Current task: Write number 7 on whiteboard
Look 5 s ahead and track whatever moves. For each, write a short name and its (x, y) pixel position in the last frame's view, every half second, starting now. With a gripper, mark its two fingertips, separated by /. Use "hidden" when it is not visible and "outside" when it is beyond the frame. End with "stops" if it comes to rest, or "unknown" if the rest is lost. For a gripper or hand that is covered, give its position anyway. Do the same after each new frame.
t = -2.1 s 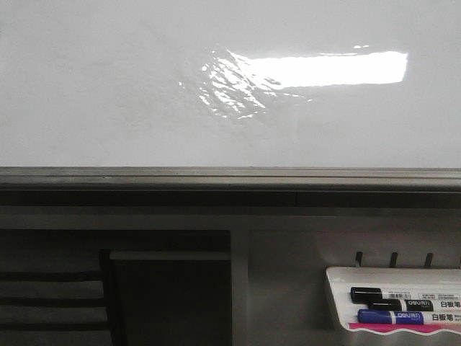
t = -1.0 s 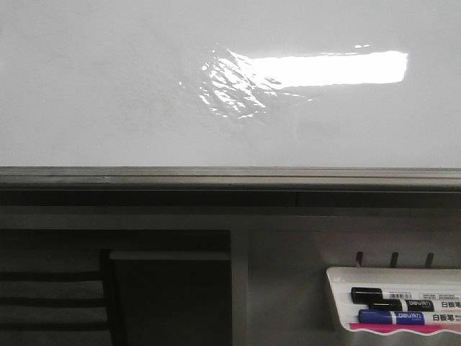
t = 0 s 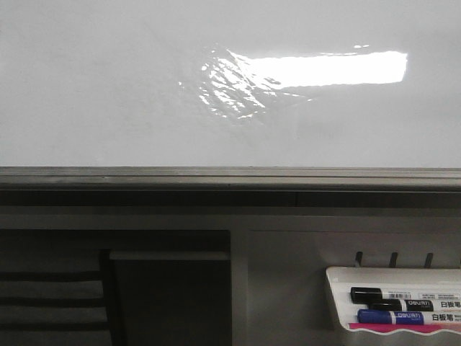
white marker with taped red piece: hidden hidden hidden hidden hidden hidden hidden hidden (13, 42) (80, 55) (147, 67)

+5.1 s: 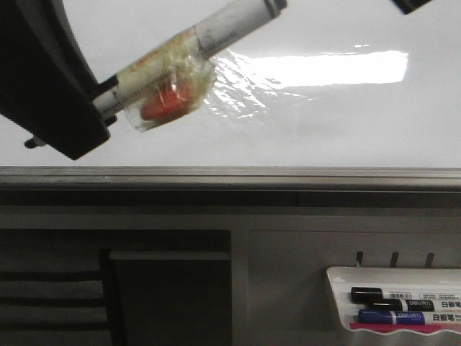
white marker with taped red piece: (160, 70) (186, 48) (186, 51) (197, 47) (249, 34) (300, 20) (367, 14) (396, 23) (327, 37) (339, 48) (352, 58)
left gripper: (92, 147)/(107, 121) (127, 121)/(140, 97) (128, 122)/(141, 98) (128, 122)/(142, 96) (129, 127)/(144, 92) (129, 131)/(146, 87) (86, 94)/(97, 58) (12, 24)/(14, 12) (10, 15)/(8, 5) (8, 8)/(6, 3) (6, 1)/(3, 0)
right gripper: (401, 6)/(414, 0) (236, 37)/(253, 19) (221, 49)/(234, 32) (233, 46)/(245, 29) (288, 32)/(297, 18) (342, 17)/(349, 7) (403, 12)/(410, 4) (417, 23)/(431, 19) (340, 36)/(365, 41) (352, 45)/(377, 49) (365, 54)/(389, 57)

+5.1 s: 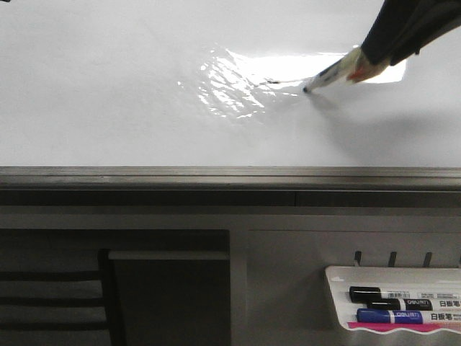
white marker with taped red piece: (354, 61) (325, 80) (282, 14) (287, 22) (290, 28) (293, 33) (300, 39) (294, 38) (254, 29) (215, 19) hidden
left gripper: (6, 0)/(3, 0) outside outside (107, 20)/(102, 6) (189, 72)/(170, 20) (268, 116)/(235, 29) (260, 97)/(193, 86) (253, 95)/(188, 90) (220, 85)/(183, 75) (187, 75)/(177, 61) outside
right gripper: (367, 56)/(392, 59) (336, 78)/(361, 80) (301, 19)/(318, 9) (309, 30)/(323, 15) (315, 37)/(327, 20) (319, 42)/(331, 24) (331, 46)/(339, 26) (331, 46)/(339, 26) outside outside outside

